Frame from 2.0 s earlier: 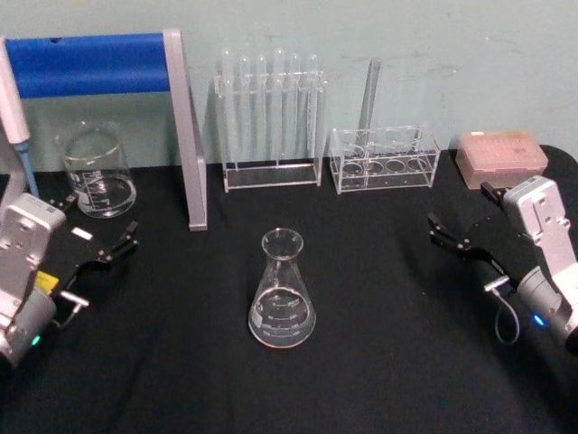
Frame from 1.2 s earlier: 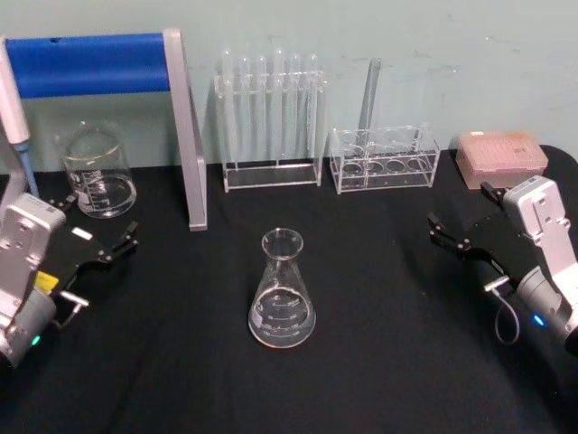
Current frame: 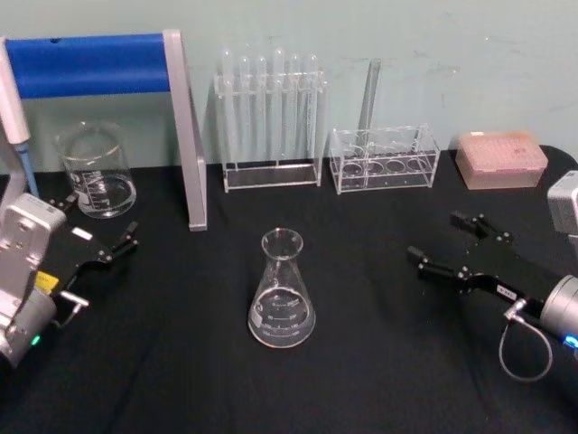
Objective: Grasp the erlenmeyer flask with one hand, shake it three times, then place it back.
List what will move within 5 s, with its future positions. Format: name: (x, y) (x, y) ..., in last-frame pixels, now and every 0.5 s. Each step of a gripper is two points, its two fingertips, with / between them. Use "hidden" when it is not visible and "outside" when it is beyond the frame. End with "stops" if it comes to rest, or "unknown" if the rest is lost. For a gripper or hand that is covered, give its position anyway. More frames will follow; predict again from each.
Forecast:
glass erlenmeyer flask: (282, 293) (282, 293) (282, 293) (282, 293) (282, 293) (282, 293) (282, 293) (282, 293) (283, 292) (284, 290) (297, 249)
robot's right gripper: (413, 250)/(455, 216) (372, 295)/(404, 252) (322, 303)/(352, 255) (289, 298)/(319, 250) (267, 286)/(297, 240) (255, 280)/(286, 235) (258, 274)/(290, 231) (259, 272)/(291, 229) (264, 264)/(284, 236) (269, 259)/(283, 239) (283, 215)/(300, 196)

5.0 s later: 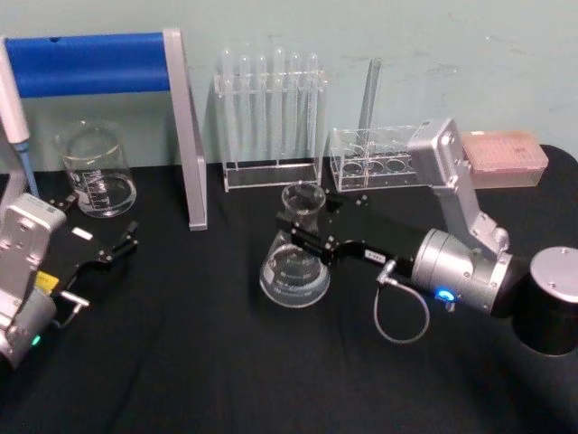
glass erlenmeyer flask: (297, 249) (312, 221) (315, 221) (308, 229) (298, 240) (273, 311) (266, 298) (304, 223) (340, 191) (321, 218) (279, 281)
robot's right gripper: (283, 215)/(300, 196) (299, 185)/(318, 165) (303, 184)/(321, 165) (305, 185)/(324, 166) (293, 196)/(311, 176) (249, 289)/(261, 259) (244, 287)/(255, 257) (288, 180)/(310, 164) (341, 146)/(366, 137) (306, 167)/(329, 154) (255, 247)/(269, 223)

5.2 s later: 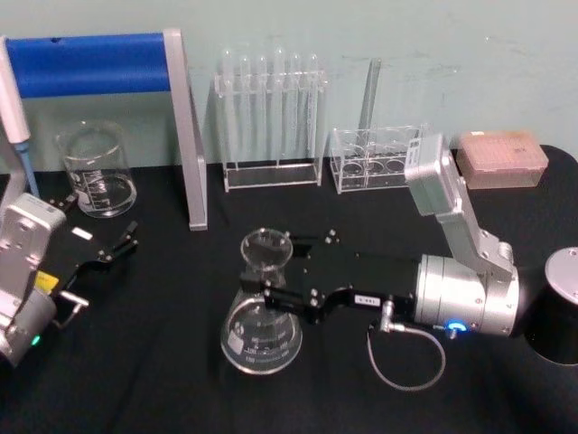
glass erlenmeyer flask: (263, 307) (256, 309) (292, 232) (329, 194) (327, 209) (295, 259) (263, 310) (260, 299) (275, 248) (331, 196) (313, 219)
robot's right gripper: (246, 274)/(257, 246) (239, 278)/(250, 249) (275, 189)/(296, 171) (324, 151)/(349, 141) (321, 153)/(346, 143) (260, 215)/(279, 196) (235, 278)/(247, 250) (230, 308)/(239, 276) (258, 212)/(278, 193) (320, 156)/(345, 147) (317, 157)/(342, 147)

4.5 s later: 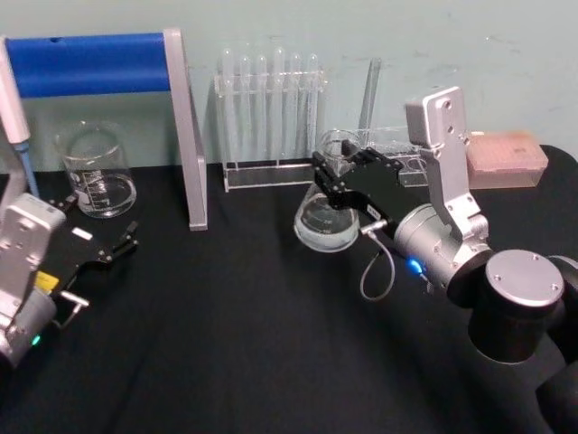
glass erlenmeyer flask: (331, 196) (313, 219) (295, 241) (277, 263) (277, 273) (276, 282) (277, 292) (278, 297) stops
robot's right gripper: (320, 156)/(345, 147) (317, 157)/(342, 147) (273, 206)/(293, 188) (260, 230)/(277, 208) (257, 241)/(275, 220) (260, 251)/(277, 231) (261, 259)/(278, 240) (261, 266)/(278, 247) (261, 267)/(279, 247) (253, 277)/(287, 238) (281, 284)/(315, 241)

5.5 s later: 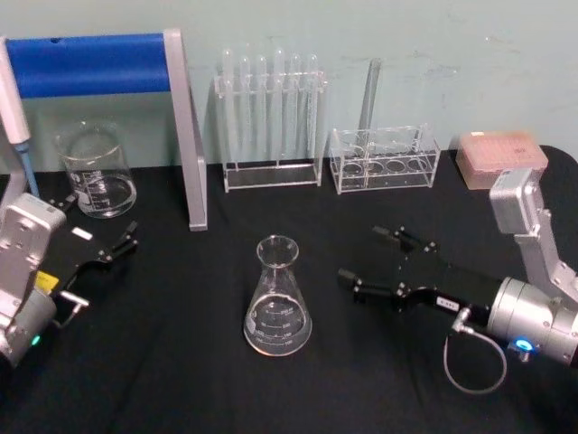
robot's right gripper: (341, 275)/(375, 234) (336, 222)/(379, 191) (323, 182)/(374, 163) (321, 209)/(372, 190) (324, 214)/(374, 194) stops

